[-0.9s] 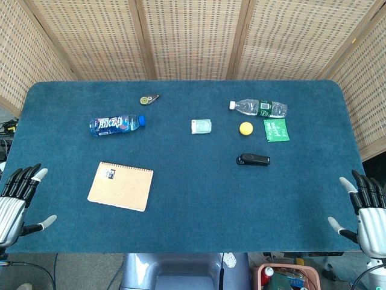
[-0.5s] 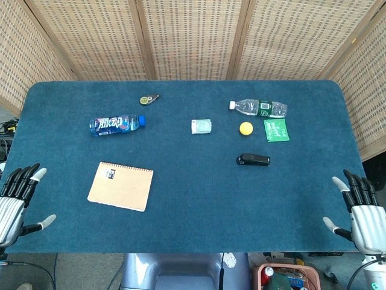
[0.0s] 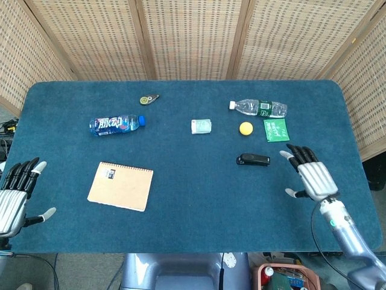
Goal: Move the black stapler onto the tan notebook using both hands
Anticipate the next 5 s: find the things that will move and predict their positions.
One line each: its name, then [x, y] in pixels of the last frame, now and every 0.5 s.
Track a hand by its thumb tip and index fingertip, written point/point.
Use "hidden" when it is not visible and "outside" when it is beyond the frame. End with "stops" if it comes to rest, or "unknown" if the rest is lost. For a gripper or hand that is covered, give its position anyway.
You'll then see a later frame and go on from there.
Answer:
black stapler: [253, 159] [253, 159] [252, 159] [238, 161] [207, 169] [180, 180] stops
left robot hand: [55, 209]/[45, 163] [56, 202]/[45, 156] [56, 201]/[45, 156] [56, 202]/[45, 156] [53, 203]/[41, 156] [50, 204]/[38, 155] [52, 205]/[41, 156] [59, 206]/[52, 157] [87, 204]/[94, 161] [122, 187]/[144, 164] [150, 179]/[173, 173]
right robot hand: [286, 190]/[280, 152] [264, 172]/[256, 138] [256, 167]/[252, 147] [240, 167]/[236, 151] [210, 174]/[202, 157] [182, 185]/[173, 167] [188, 188]/[175, 161] [216, 188]/[202, 154] [276, 193]/[271, 156] [317, 202]/[322, 163] [326, 199]/[335, 160]

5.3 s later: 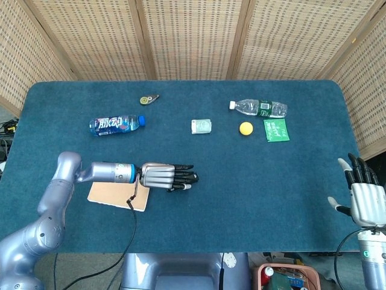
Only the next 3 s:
black stapler: [182, 182] [182, 182] [173, 179] [169, 170] [121, 178] [120, 185] [121, 189]
left robot hand: [168, 191]/[191, 186] [177, 188]/[189, 187] [173, 192]/[184, 185] [166, 185]/[177, 179] [113, 191]/[126, 184] [112, 196]/[127, 188] [116, 196]/[136, 186]
right robot hand: [329, 198]/[339, 159] [330, 197]/[343, 158] [328, 197]/[340, 159] [323, 199]/[334, 159] [314, 203]/[321, 164] [315, 204]/[322, 164] [316, 204]/[325, 164]

